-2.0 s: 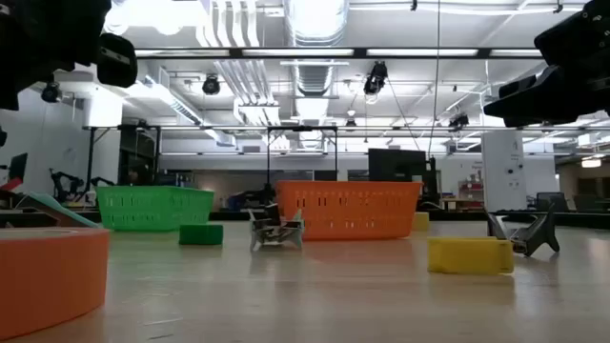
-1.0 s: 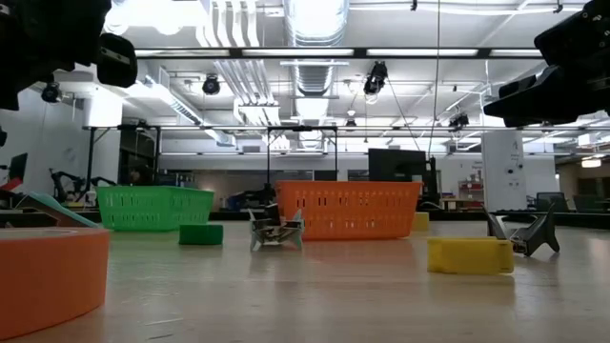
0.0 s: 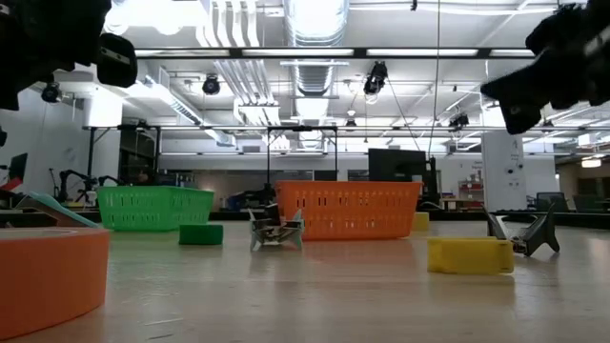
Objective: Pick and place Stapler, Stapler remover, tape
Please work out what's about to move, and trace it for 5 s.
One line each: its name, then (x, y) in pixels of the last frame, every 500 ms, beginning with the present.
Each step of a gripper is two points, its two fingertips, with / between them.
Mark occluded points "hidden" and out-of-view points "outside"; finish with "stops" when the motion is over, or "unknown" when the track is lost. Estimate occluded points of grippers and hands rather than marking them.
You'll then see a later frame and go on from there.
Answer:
robot's left gripper: (109, 13)/(104, 11) (109, 13)/(104, 11) (109, 13)/(104, 11) (109, 13)/(104, 11) (109, 13)/(104, 11) (109, 14)/(104, 11) (110, 19)/(105, 16) (110, 21)/(105, 18) (110, 23)/(106, 21) (110, 26)/(105, 24) (110, 28)/(105, 26)
robot's right gripper: (480, 87)/(480, 87) outside (552, 27)/(541, 43) outside/(594, 138) outside outside outside outside outside outside outside

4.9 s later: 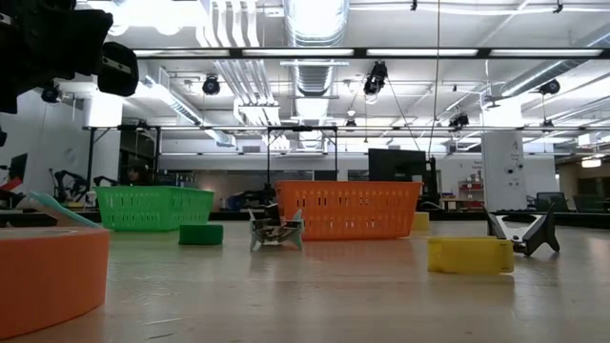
robot's right gripper: outside outside outside outside outside outside outside outside (505, 142)/(510, 142) (429, 151)/(440, 151) (409, 180)/(424, 181)

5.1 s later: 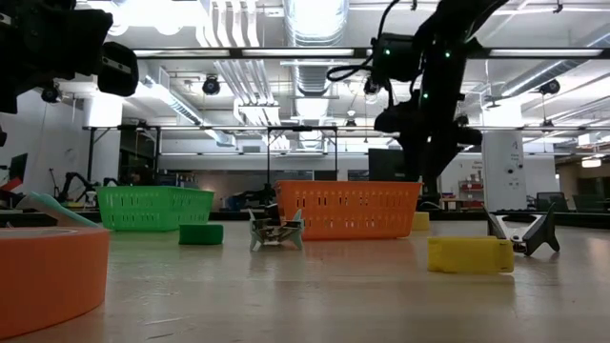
yellow tape roll: (413, 221) (413, 221) (413, 221) (424, 199) (436, 176) (484, 142) (585, 90) hidden hidden hidden hidden
robot's right gripper: (411, 185)/(425, 186) (411, 206)/(425, 207) (409, 222)/(422, 223) (410, 225)/(416, 226) (432, 208)/(436, 208) (468, 149)/(471, 151) (585, 115)/(589, 120) outside outside outside outside

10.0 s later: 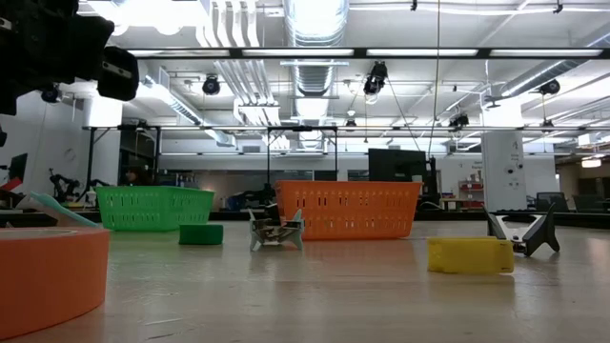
robot's right gripper: outside (599, 89)/(599, 89) (515, 85)/(515, 85) (465, 78)/(465, 78) (453, 85)/(453, 85) (414, 108)/(414, 109) (374, 115)/(374, 115) (367, 117)/(367, 117) (336, 137)/(336, 137) (308, 177)/(320, 182) (313, 206)/(331, 209)

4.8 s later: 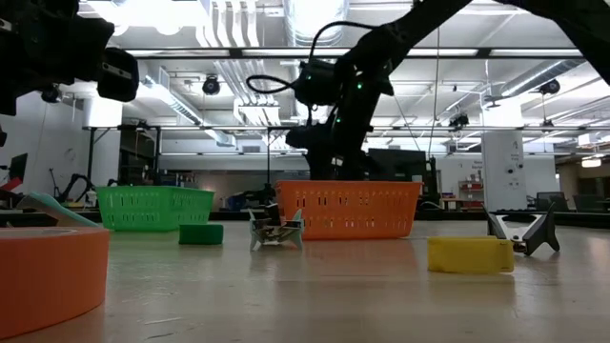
green tape roll: hidden hidden hidden hidden (385, 114) (485, 51) hidden hidden hidden hidden hidden
robot's right gripper: (312, 200)/(329, 205) (317, 214)/(333, 216) (320, 220)/(327, 221) (330, 214)/(334, 215) (358, 159)/(361, 160) (461, 67)/(464, 71) outside outside outside outside outside

